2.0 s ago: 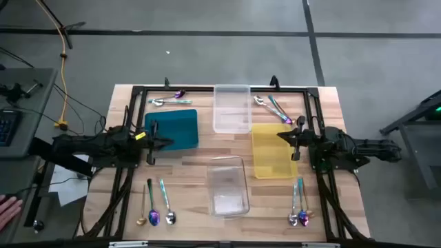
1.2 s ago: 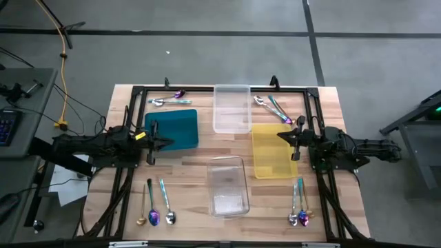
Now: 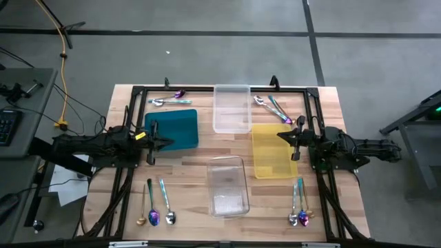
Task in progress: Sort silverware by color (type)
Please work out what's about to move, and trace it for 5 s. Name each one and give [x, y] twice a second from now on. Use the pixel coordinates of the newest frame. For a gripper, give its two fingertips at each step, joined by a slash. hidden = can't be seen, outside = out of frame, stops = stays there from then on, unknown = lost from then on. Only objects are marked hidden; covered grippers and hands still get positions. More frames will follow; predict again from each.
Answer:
robot's right gripper: [277, 134]/[277, 134] [277, 134]/[277, 134] [277, 134]/[277, 134] [277, 134]/[277, 134] [277, 134]/[277, 134] [281, 134]/[281, 134] [305, 111]/[305, 111] [273, 111]/[275, 110] [270, 106]/[277, 106] [267, 109]/[274, 106] [269, 111]/[275, 108]

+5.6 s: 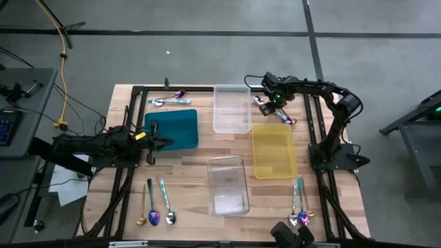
silver spoon with teal patterned handle: [269, 107] [269, 107] [270, 105] [273, 101] [276, 104] [275, 127] [271, 144] [267, 153] stops
robot's right gripper: [271, 111]/[275, 109] [271, 111]/[275, 109] [272, 114]/[275, 112] [278, 108]/[279, 108] [276, 106]/[277, 106] [272, 133]/[273, 133] [277, 152]/[278, 152] [270, 159]/[271, 158] [269, 162]/[272, 159] [269, 150]/[274, 145] [256, 141]/[258, 133]

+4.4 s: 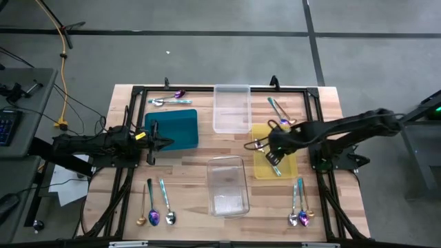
silver spoon with teal patterned handle: [167, 203] [167, 203] [167, 203] [167, 203] [167, 203] [167, 203] [167, 203] [168, 200] [172, 189] [191, 139] [216, 115]
robot's left gripper: [174, 142]/[174, 142] [174, 142]/[174, 142] [162, 131]/[162, 131] [168, 123]/[167, 125] [165, 171]/[159, 179] [167, 197]/[159, 203] [169, 198]/[161, 203] [169, 197]/[167, 198] [166, 190]/[166, 191] [193, 134]/[193, 135] [216, 118]/[217, 119]
robot's right gripper: [272, 153]/[277, 149] [256, 141]/[258, 134] [256, 140]/[257, 133] [255, 140]/[257, 134] [255, 140]/[257, 134] [258, 142]/[260, 135] [259, 142]/[261, 135] [259, 142]/[261, 135] [259, 144]/[261, 138] [251, 140]/[252, 134] [234, 122]/[238, 119]

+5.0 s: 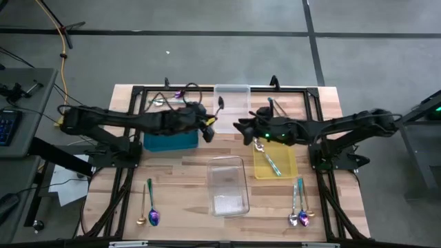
silver spoon with teal patterned handle: [216, 115] [219, 115] [222, 115] [228, 116] [238, 121] [267, 142] [280, 153] stops
robot's left gripper: [216, 118]/[217, 119] [220, 119]/[221, 120] [223, 119]/[224, 120] [226, 120]/[226, 121] [216, 117]/[219, 123] [196, 107]/[199, 113] stops
robot's right gripper: [234, 122]/[238, 119] [228, 114]/[234, 110] [226, 107]/[232, 103] [228, 105]/[231, 104] [245, 103]/[246, 103] [277, 129]/[277, 129] [273, 141]/[273, 141] [272, 146]/[273, 145] [269, 145]/[272, 139] [267, 132]/[271, 126] [265, 126]/[267, 120]

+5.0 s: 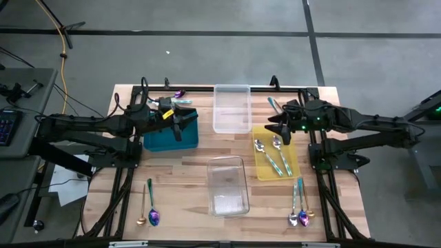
iridescent purple spoon with green handle: [152, 205] [152, 205] [152, 205] [152, 205] [152, 205] [152, 205] [154, 199] [165, 173] [181, 143] [205, 114] [213, 113]
robot's left gripper: [196, 110]/[198, 115] [198, 116]/[199, 121] [164, 172]/[166, 177] [153, 200]/[159, 202] [150, 202]/[156, 202] [148, 199]/[155, 199] [151, 200]/[153, 200] [157, 201]/[158, 201] [180, 128]/[180, 128] [211, 109]/[211, 110] [216, 111]/[216, 111]
robot's right gripper: [265, 126]/[267, 120] [265, 128]/[267, 120] [265, 128]/[267, 121] [265, 129]/[267, 122] [266, 130]/[268, 122] [266, 130]/[269, 123] [266, 130]/[269, 123] [266, 130]/[269, 123] [265, 128]/[267, 121] [259, 123]/[261, 116] [253, 128]/[255, 120]

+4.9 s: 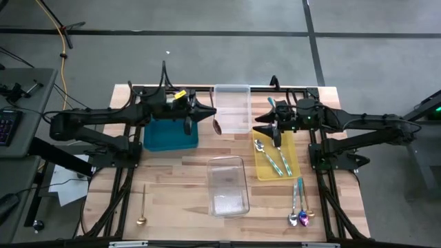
iridescent purple spoon with green handle: [214, 113] [210, 116] [183, 123] [171, 132] [174, 137] stops
robot's left gripper: [216, 111]/[216, 111] [212, 114]/[212, 114] [173, 124]/[173, 124] [171, 133]/[171, 134] [171, 129]/[174, 132] [184, 107]/[187, 109] [188, 104]/[190, 107] [187, 107]/[188, 110] stops
robot's right gripper: [253, 128]/[254, 120] [254, 127]/[255, 120] [254, 127]/[255, 119] [254, 126]/[255, 119] [254, 126]/[255, 119] [254, 129]/[255, 122] [256, 133]/[257, 127] [262, 151]/[265, 149] [284, 192]/[292, 190] [288, 208]/[297, 207] [291, 201]/[300, 201]

